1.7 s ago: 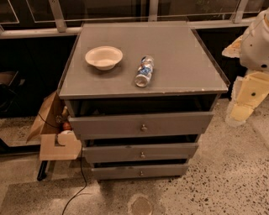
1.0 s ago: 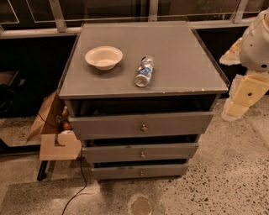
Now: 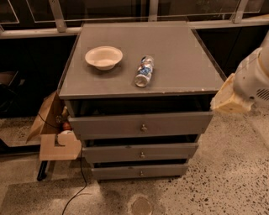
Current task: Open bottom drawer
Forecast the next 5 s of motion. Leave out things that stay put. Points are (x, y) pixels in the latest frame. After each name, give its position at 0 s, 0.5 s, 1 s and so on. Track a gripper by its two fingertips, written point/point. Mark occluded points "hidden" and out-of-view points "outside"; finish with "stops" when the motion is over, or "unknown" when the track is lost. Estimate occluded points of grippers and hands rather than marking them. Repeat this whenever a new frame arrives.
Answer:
robot gripper: (212, 103)/(212, 107) (196, 129)/(196, 133) (191, 141)/(191, 144) (190, 149)/(191, 152) (187, 164)/(187, 168) (177, 176)/(177, 180) (169, 189)/(169, 191) (168, 189)/(169, 192) (165, 186)/(165, 189) (160, 183)/(160, 185) (157, 181)/(157, 184)

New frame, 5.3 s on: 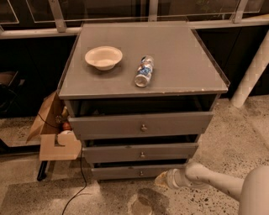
robot gripper: (155, 180)/(156, 183) (155, 180)/(155, 182) (155, 180)/(155, 182) (155, 176)/(155, 186) (158, 168)/(155, 194) (159, 163)/(155, 198) (158, 162)/(153, 197) (159, 161)/(153, 194) (159, 161)/(153, 191) (159, 161)/(154, 190) (159, 161)/(154, 189)

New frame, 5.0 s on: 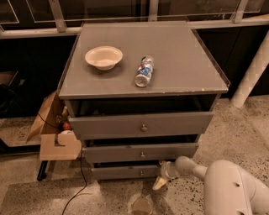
gray wooden drawer with metal knob: (140, 169) (140, 169) (140, 169) (140, 170) (140, 170) (140, 171) (140, 171) (140, 173) (140, 174) (140, 175) (140, 176)
robot gripper: (159, 161)/(154, 189) (160, 162)/(154, 189) (160, 162)/(154, 189) (161, 162)/(155, 190) (162, 163)/(157, 191) (163, 164)/(158, 193) (163, 164)/(161, 194) (165, 166)/(163, 196) (165, 168)/(166, 197) (166, 169)/(169, 199) (167, 171)/(172, 200)

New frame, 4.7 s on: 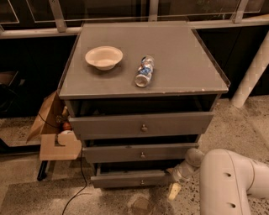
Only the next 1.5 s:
robot gripper: (166, 170)/(170, 199) (167, 172)/(172, 201) (168, 174)/(174, 202) (167, 177)/(175, 204)

